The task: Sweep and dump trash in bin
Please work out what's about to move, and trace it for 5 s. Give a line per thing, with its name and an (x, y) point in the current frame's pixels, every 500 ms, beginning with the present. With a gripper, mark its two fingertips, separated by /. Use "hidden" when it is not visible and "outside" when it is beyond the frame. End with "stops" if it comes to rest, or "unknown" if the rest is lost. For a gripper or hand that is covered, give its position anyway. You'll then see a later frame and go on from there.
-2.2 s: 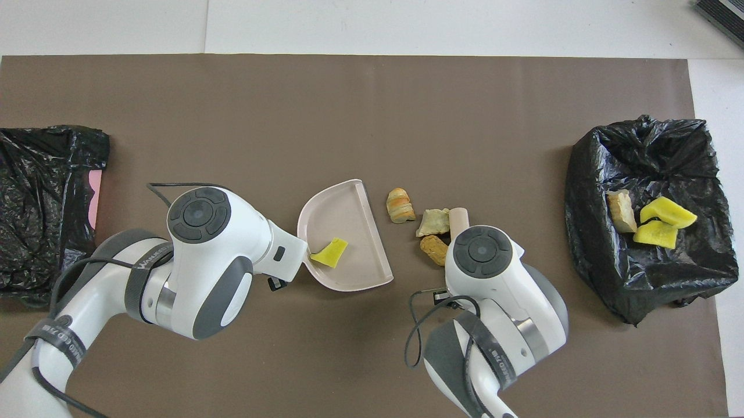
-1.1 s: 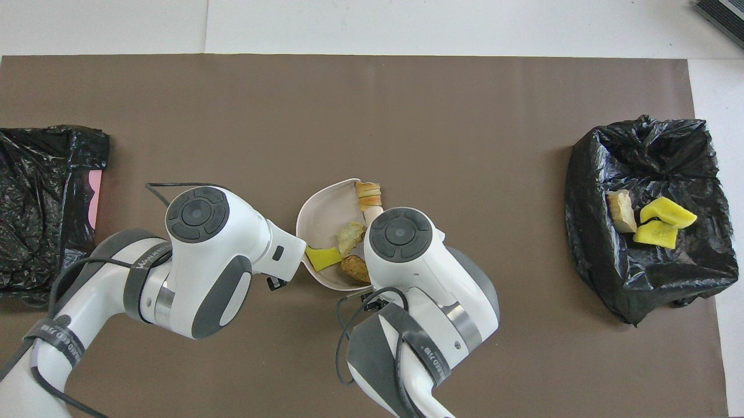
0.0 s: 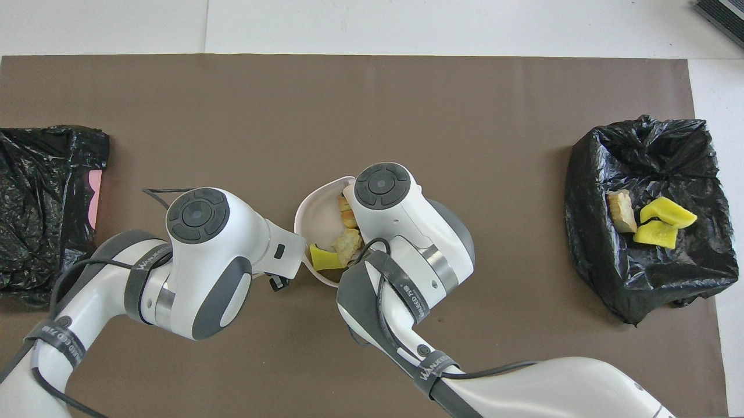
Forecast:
beige dustpan: (330, 236) (321, 230) (294, 211) (188, 183) (85, 177) (21, 188) (2, 228) (3, 246) hidden hidden (9, 145)
beige hand brush: (377, 236) (387, 239) (423, 226) (391, 265) (354, 310) (336, 333) (337, 339) stops
striped croissant piece: (349, 211) (336, 217) (309, 191) (198, 158) (86, 149) (18, 162) hidden hidden (16, 243) stops
pale yellow food scrap: (348, 243) (339, 249) (312, 226) (211, 193) (107, 182) (36, 190) hidden hidden (40, 187) (34, 192) (33, 193)
brown nugget: (358, 260) (358, 258) (336, 236) (241, 193) (138, 173) (65, 177) (10, 219) (15, 241) (42, 266) stops
yellow sponge piece: (325, 258) (319, 259) (291, 235) (191, 209) (88, 204) (21, 216) hidden hidden hidden hidden hidden
robot's left gripper: (283, 266)/(276, 252) (275, 263)/(269, 250) (231, 234)/(222, 222) (133, 224)/(120, 215) (26, 238)/(11, 232) outside outside outside outside outside outside
robot's right gripper: (404, 262)/(395, 269) (416, 264)/(406, 269) (460, 261)/(449, 266) (409, 306)/(396, 308) (353, 359)/(340, 360) (347, 361)/(335, 362) (358, 356)/(320, 359) (378, 335)/(329, 340) (462, 279)/(406, 293) (588, 221)/(528, 225) (680, 207)/(619, 206)

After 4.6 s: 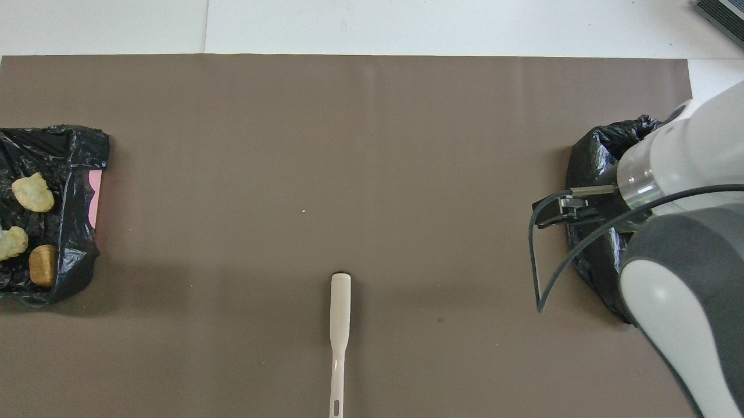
beige dustpan: hidden (9, 145) (43, 132) (200, 129) (310, 143) (345, 159) (360, 168) stops
robot's left gripper: outside outside (74, 177)/(55, 171) (247, 181)/(230, 178) (331, 196)/(316, 194) (346, 203)/(332, 201) (358, 211)/(344, 210) (344, 197)/(305, 198) (255, 188)/(207, 193) (160, 195)/(106, 193) (106, 202)/(40, 199)
robot's right gripper: (609, 218)/(549, 219) (698, 204)/(637, 204) (739, 206)/(672, 205) outside/(676, 210) outside/(688, 210) outside/(687, 210) outside/(692, 199) outside/(691, 202) outside/(687, 198) outside/(688, 187) outside/(684, 187)

